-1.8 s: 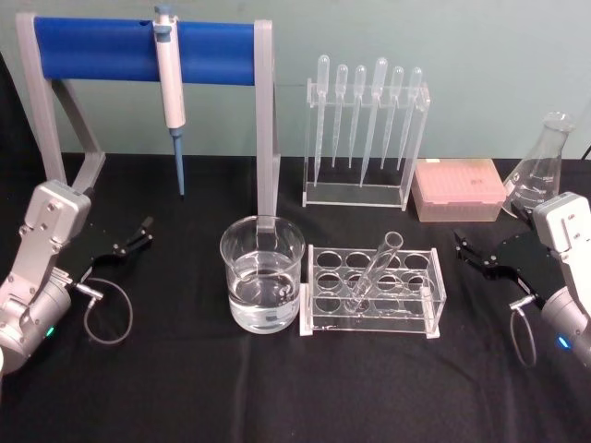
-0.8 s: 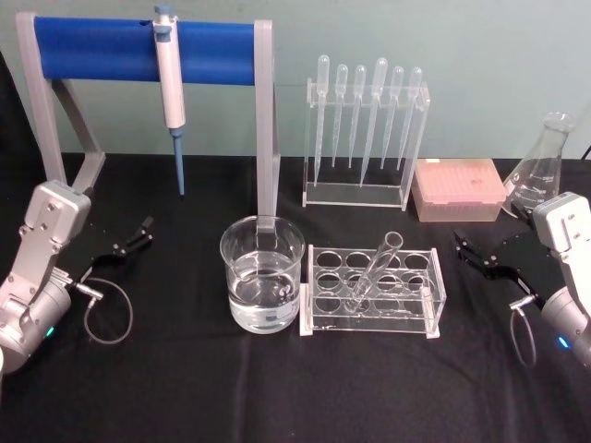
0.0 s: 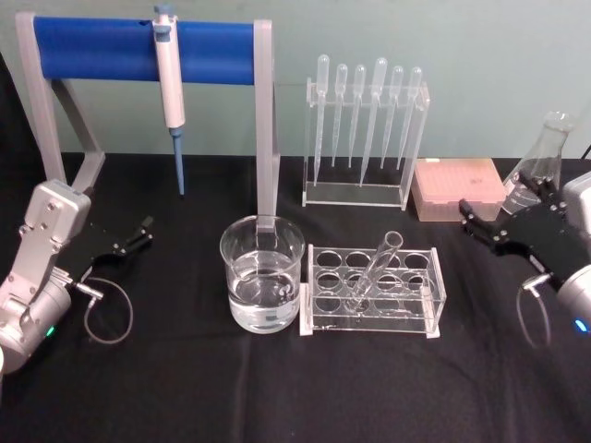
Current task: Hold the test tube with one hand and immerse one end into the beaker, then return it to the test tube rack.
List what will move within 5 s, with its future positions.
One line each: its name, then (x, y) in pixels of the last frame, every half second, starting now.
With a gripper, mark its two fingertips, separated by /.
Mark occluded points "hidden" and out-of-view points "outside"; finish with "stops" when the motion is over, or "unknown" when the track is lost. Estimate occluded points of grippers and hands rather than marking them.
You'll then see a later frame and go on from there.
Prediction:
glass test tube: (373, 272) (373, 272) (373, 272) (373, 272) (373, 272) (373, 272) (373, 272) (373, 273) (374, 267) (379, 232) (380, 197)
robot's right gripper: (464, 210)/(520, 180) (478, 214)/(532, 180) (454, 284)/(492, 236) (411, 309)/(435, 254) (380, 294)/(402, 242) (365, 284)/(388, 232) (369, 278)/(386, 238) (377, 265)/(383, 250) (380, 261)/(385, 248) (381, 221)/(385, 207) (384, 180)/(388, 165)

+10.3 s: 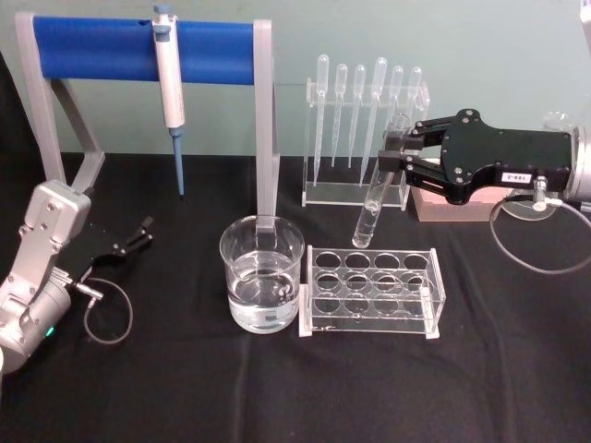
glass test tube: (380, 182) (380, 182) (380, 182) (350, 157) (296, 164) (276, 207) (274, 232) (275, 241) (275, 249) stops
robot's right gripper: (384, 164)/(388, 149) (384, 164)/(388, 149) (384, 164)/(388, 149) (361, 144)/(364, 128) (291, 140)/(294, 123) (275, 202)/(278, 186) (269, 221)/(272, 206) (271, 229)/(275, 215) (271, 237)/(275, 224) stops

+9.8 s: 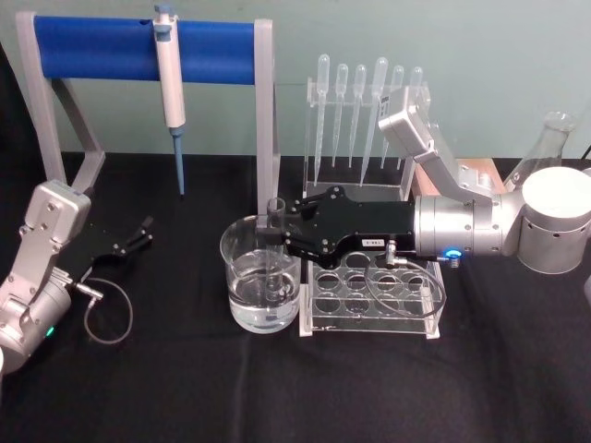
glass test tube: (275, 250) (275, 250) (275, 237) (289, 221) (322, 198) (356, 174) (385, 211) (390, 230) (382, 238) (378, 248) (374, 258)
robot's right gripper: (271, 238)/(274, 225) (271, 238)/(274, 225) (270, 239)/(274, 225) (272, 198)/(276, 184) (284, 129)/(288, 113) (354, 140)/(359, 124) (392, 203)/(396, 186) (394, 218)/(398, 202) (385, 223)/(390, 208) (378, 236)/(383, 221) (377, 246)/(382, 232)

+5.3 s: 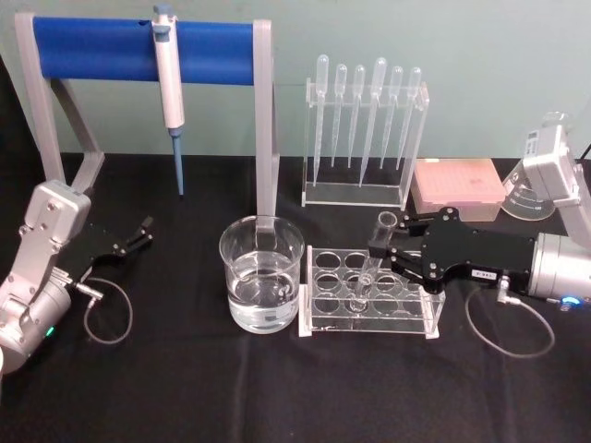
robot's right gripper: (374, 251)/(379, 237) (373, 257)/(378, 243) (373, 260)/(377, 246) (367, 270)/(379, 233) (369, 243)/(391, 187) (433, 143)/(480, 118) (463, 162)/(523, 151) (457, 177)/(515, 166) stops

